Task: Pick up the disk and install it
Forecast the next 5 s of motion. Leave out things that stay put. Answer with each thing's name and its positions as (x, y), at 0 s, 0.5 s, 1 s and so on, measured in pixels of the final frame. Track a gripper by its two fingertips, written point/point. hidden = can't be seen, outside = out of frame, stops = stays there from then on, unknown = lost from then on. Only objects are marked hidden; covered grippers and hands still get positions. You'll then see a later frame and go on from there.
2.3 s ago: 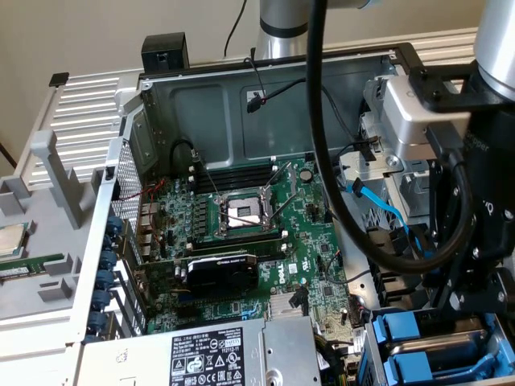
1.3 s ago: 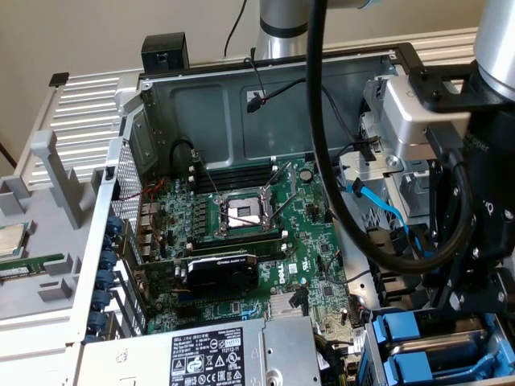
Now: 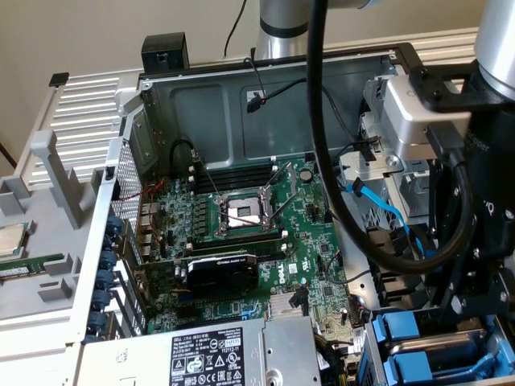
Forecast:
black robot gripper: (451, 326)/(437, 300) (452, 324)/(437, 297) (453, 323)/(438, 294) (454, 321)/(438, 290) (457, 317)/(440, 285) (463, 303)/(446, 271) (469, 285)/(451, 258) (473, 279)/(455, 250) (478, 267)/(459, 238) (474, 261)/(456, 231) (468, 257)/(450, 228)

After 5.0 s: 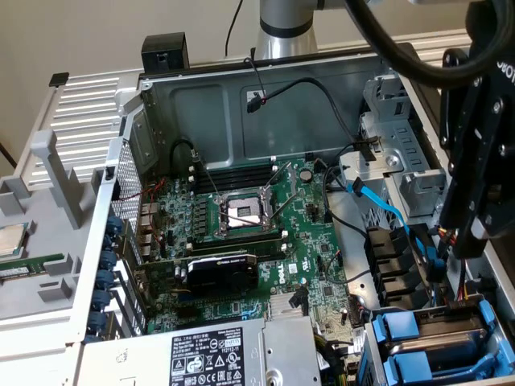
black robot gripper: (468, 257)/(450, 228) (466, 257)/(449, 228) (465, 257)/(448, 228) (464, 257)/(447, 228) (463, 257)/(447, 228) (458, 262)/(442, 233) (454, 266)/(438, 237) (449, 270)/(433, 240) (444, 273)/(429, 244) (439, 277)/(424, 247) (436, 280)/(421, 249)

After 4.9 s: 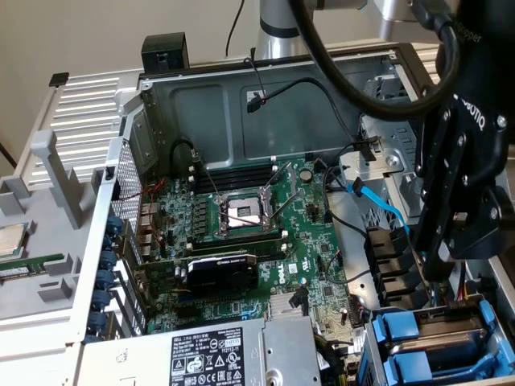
black robot gripper: (436, 280)/(421, 249) (436, 280)/(421, 250) (435, 281)/(421, 251) (435, 281)/(420, 252) (434, 281)/(422, 256) (433, 280)/(423, 259) (432, 280)/(425, 263) (431, 279)/(426, 266) stops

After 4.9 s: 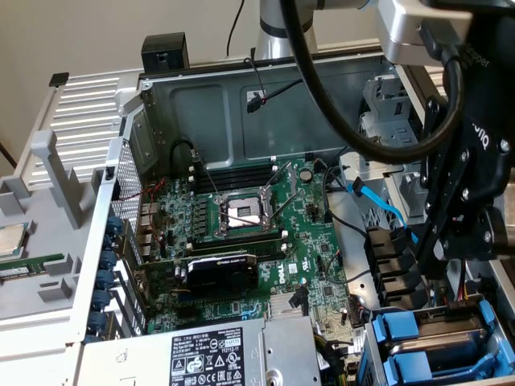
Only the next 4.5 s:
black robot gripper: (430, 278)/(426, 267) (431, 282)/(426, 270) (432, 287)/(427, 275) (433, 289)/(428, 278) (435, 291)/(430, 280) (439, 293)/(434, 281) (438, 297)/(433, 286) (437, 301)/(433, 290) (437, 306)/(432, 294) (436, 310)/(432, 299)

